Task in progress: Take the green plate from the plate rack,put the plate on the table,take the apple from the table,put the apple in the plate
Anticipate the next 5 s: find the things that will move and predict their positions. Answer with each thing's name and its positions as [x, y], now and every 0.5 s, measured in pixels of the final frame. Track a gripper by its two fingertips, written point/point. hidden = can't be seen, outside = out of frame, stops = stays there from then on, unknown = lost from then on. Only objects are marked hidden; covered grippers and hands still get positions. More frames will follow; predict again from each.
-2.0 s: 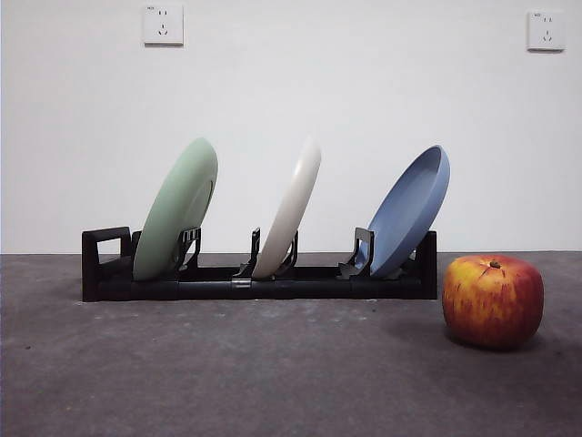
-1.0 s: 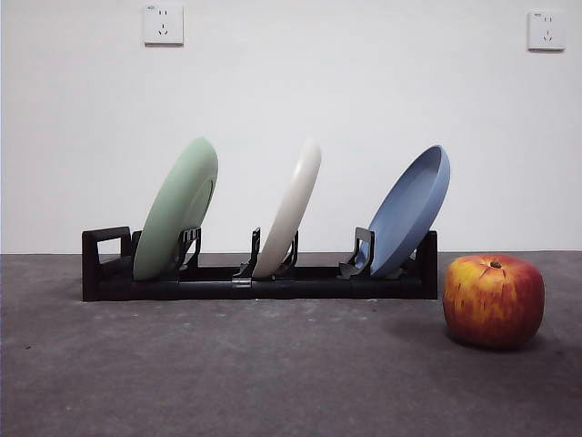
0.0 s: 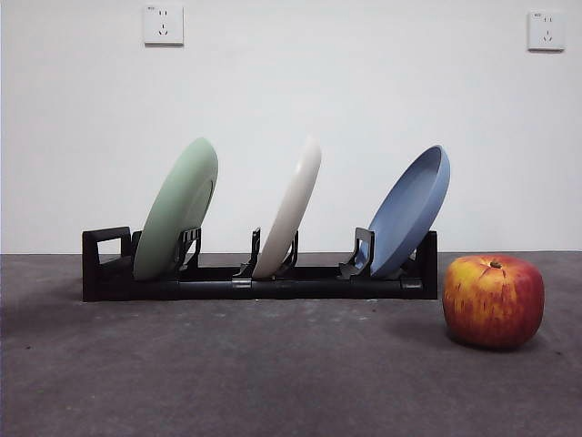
green plate: [176, 208] [176, 208] [176, 208] [176, 208] [176, 208] [176, 208] [176, 208] [179, 207] [186, 126] [194, 7] hidden
left gripper: outside outside outside [127, 25]/[191, 12] [159, 90]/[222, 70] [165, 140]/[225, 127] [179, 145]/[216, 140] [197, 143]/[212, 143] [205, 141]/[215, 143] outside outside

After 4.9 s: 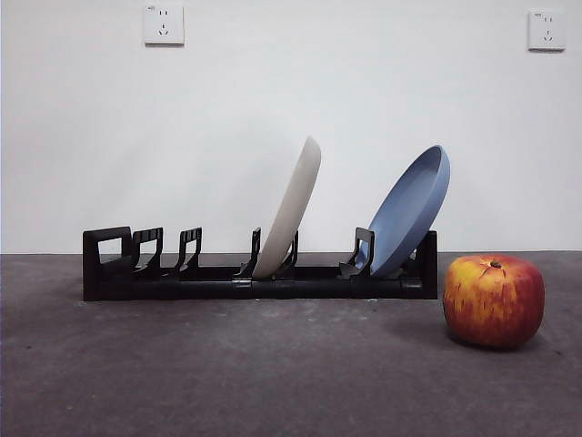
green plate: hidden [151, 280] [151, 310] [147, 326] stops
red-yellow apple: [493, 301] [493, 301] [493, 301] [493, 301] [493, 301] [493, 301] [493, 301] [493, 301] [504, 300] [286, 187] [177, 207]
left gripper: outside [219, 245]/[229, 254] [222, 302]/[233, 314] [210, 298]/[243, 317] outside outside outside outside outside outside outside
right gripper: outside outside outside outside outside [528, 100]/[580, 91] [441, 247]/[550, 237] [434, 280]/[546, 283] [458, 294]/[554, 291] [244, 171]/[332, 194] [133, 193]/[223, 212]

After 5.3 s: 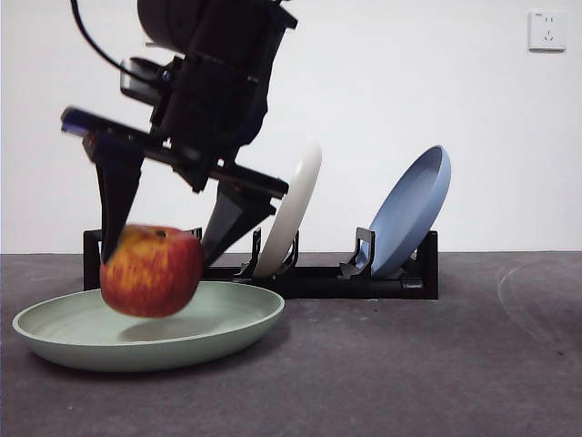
red-yellow apple: [152, 270] [161, 292] [146, 292] stops
right gripper: [105, 263]/[200, 269] [117, 288]/[209, 290] [97, 287]/[209, 295] [93, 257]/[214, 267] outside outside outside outside outside outside outside

